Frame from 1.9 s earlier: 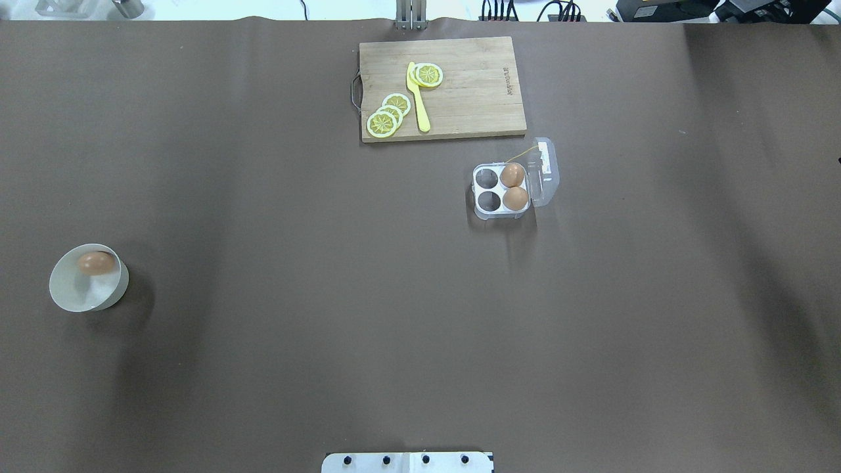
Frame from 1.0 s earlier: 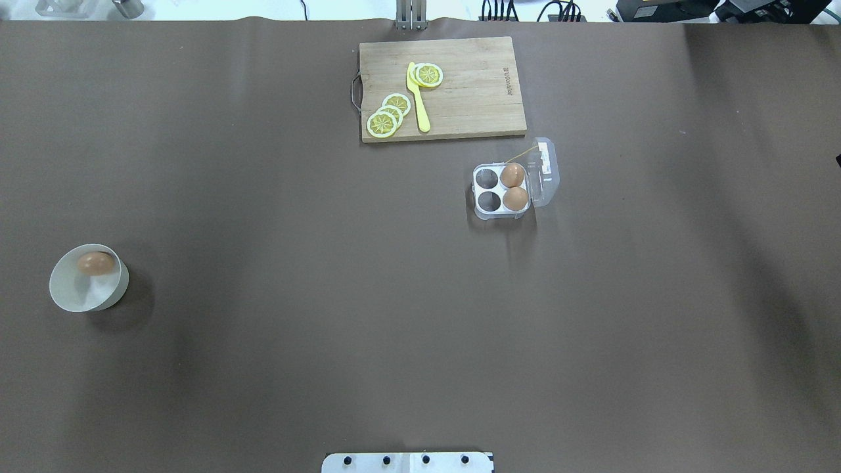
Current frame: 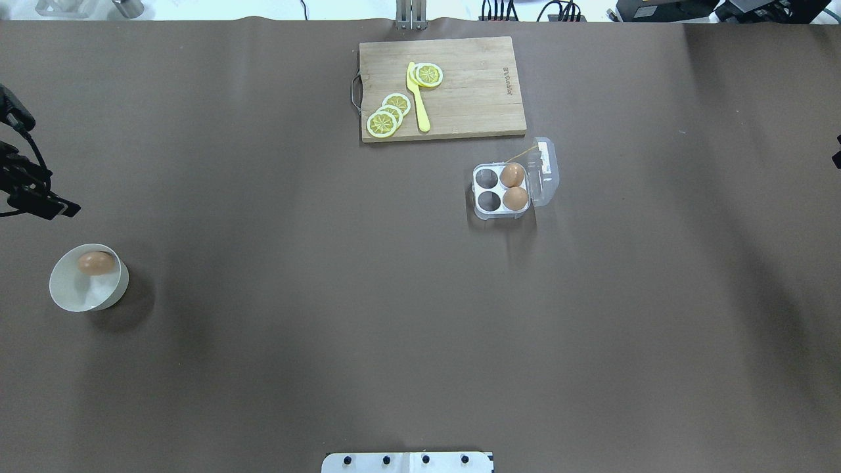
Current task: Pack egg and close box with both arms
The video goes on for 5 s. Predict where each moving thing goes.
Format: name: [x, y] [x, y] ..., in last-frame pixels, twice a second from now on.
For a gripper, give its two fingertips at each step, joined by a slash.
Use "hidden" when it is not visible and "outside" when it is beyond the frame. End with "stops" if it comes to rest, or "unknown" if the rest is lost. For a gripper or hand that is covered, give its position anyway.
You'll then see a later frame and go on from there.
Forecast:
robot's left gripper: [50, 179]/[75, 211] [51, 205]/[68, 235] [54, 223]/[67, 255] [70, 240]/[81, 272] [77, 253]/[86, 282] [79, 258]/[87, 287] [83, 262]/[91, 291] [94, 257]/[102, 287] [102, 253]/[109, 281] [104, 255]/[111, 280] [105, 261]/[111, 281]

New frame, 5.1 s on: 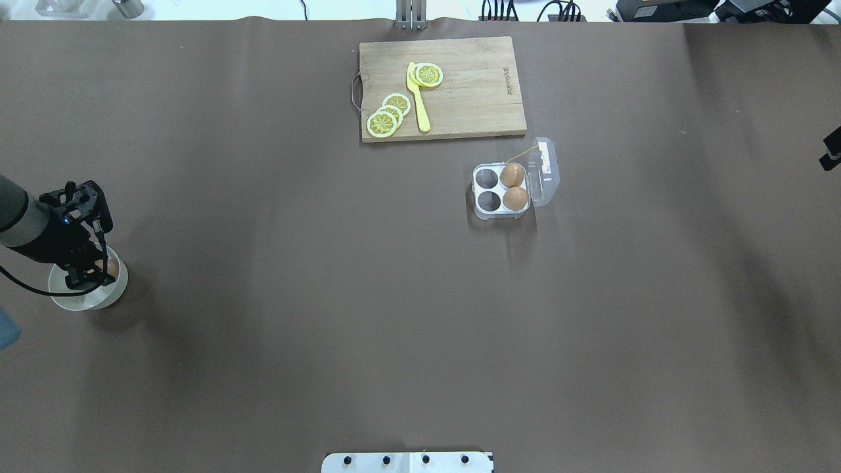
brown egg: [103, 269] [103, 269] [104, 267] [112, 256] [156, 220] [231, 192] [309, 197] [379, 200] [414, 193] [449, 186] [475, 190]
robot's left gripper: [105, 261]/[111, 282] [107, 263]/[112, 283] [107, 261]/[112, 282] [107, 254]/[113, 275] [152, 214]/[161, 233] [228, 173]/[241, 189] [312, 185]/[326, 200] [389, 185]/[404, 200] [438, 169]/[454, 185] [464, 163]/[480, 180] [474, 174]/[490, 191]

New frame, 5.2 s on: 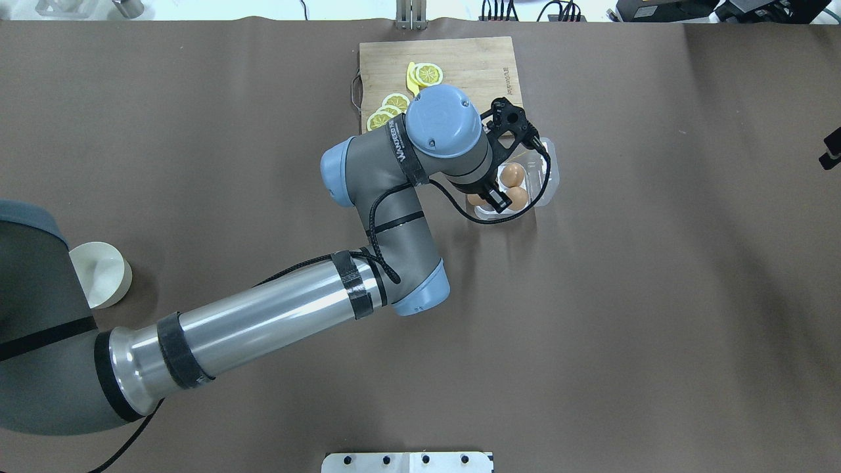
brown egg: [480, 197] [491, 197] [493, 187] [493, 182] [495, 183] [495, 192] [492, 198] stops
robot's left gripper: [479, 181]/[494, 198] [491, 181]/[506, 199] [491, 173]/[507, 191] [491, 168]/[506, 187] [495, 165]/[511, 184] [494, 160]/[516, 186] [483, 150]/[513, 186] [421, 133]/[454, 168] [297, 118]/[332, 152] [159, 105]/[200, 133] [38, 132]/[81, 157]
robot's right gripper: [826, 164]/outside [828, 165]/outside [830, 168]/outside [831, 169]/outside [832, 171]/outside [833, 171]/outside [833, 172]/outside [830, 172]/outside [819, 174]/outside [805, 177]/outside [734, 167]/[781, 154]

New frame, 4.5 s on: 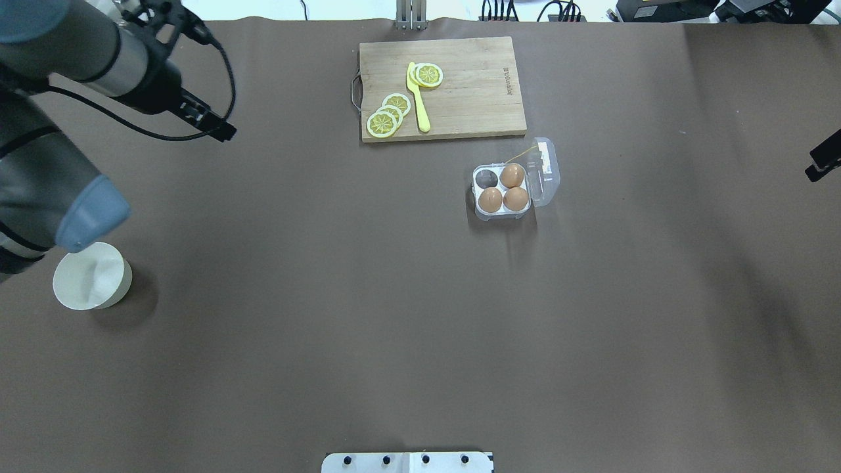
robot's left gripper: [157, 105]/[198, 133] [36, 133]/[79, 158] outside outside outside outside outside outside outside outside outside
robot's right gripper: [804, 177]/outside [732, 167]/[779, 154] [669, 178]/[701, 168] [623, 173]/[632, 170] [583, 163]/[583, 163] [554, 153]/[554, 153] [520, 141]/[520, 141] [488, 130]/[488, 130] [558, 98]/[584, 97] [688, 90]/[733, 91] [796, 119]/outside

